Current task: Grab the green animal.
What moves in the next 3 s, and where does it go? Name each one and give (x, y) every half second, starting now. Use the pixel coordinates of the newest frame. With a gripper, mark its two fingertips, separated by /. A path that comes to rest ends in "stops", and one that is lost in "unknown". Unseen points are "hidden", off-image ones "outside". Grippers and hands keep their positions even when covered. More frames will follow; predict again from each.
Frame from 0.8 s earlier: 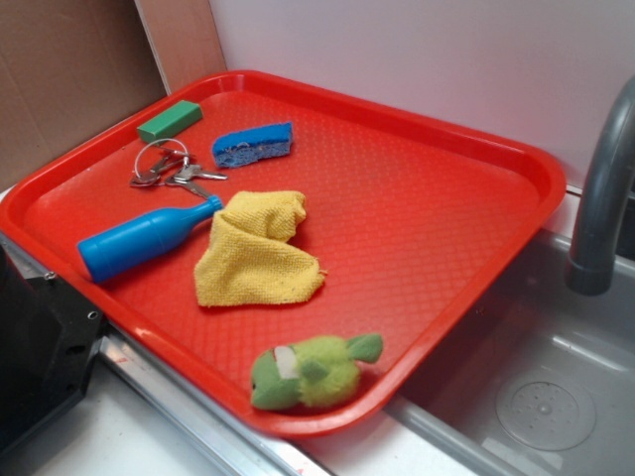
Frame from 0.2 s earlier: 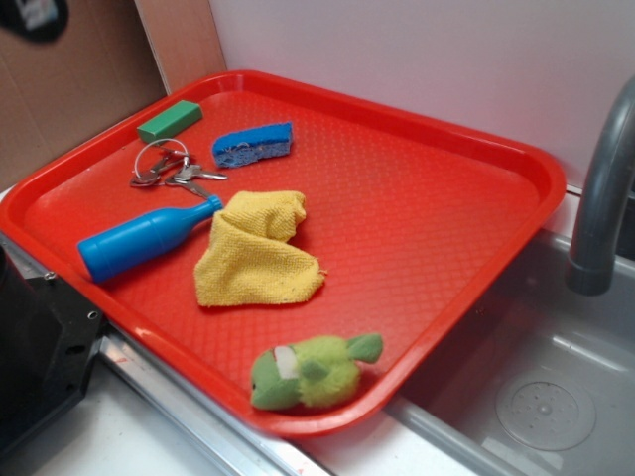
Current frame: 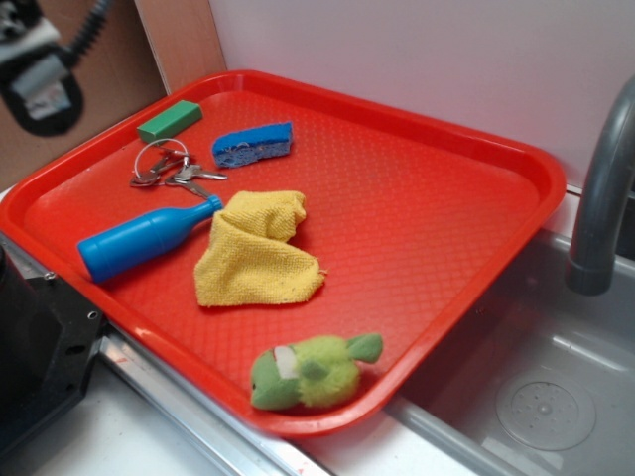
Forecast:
green plush animal: (312, 373) (312, 373) (312, 373) (312, 373) (312, 373) (319, 371) (330, 372)
robot's right gripper: (21, 44)/(63, 90) (94, 112)/(128, 183) (120, 125)/(152, 196) (237, 183)/(254, 261) (290, 265)/(299, 344) (309, 303)/(313, 377) (318, 341)/(319, 419)

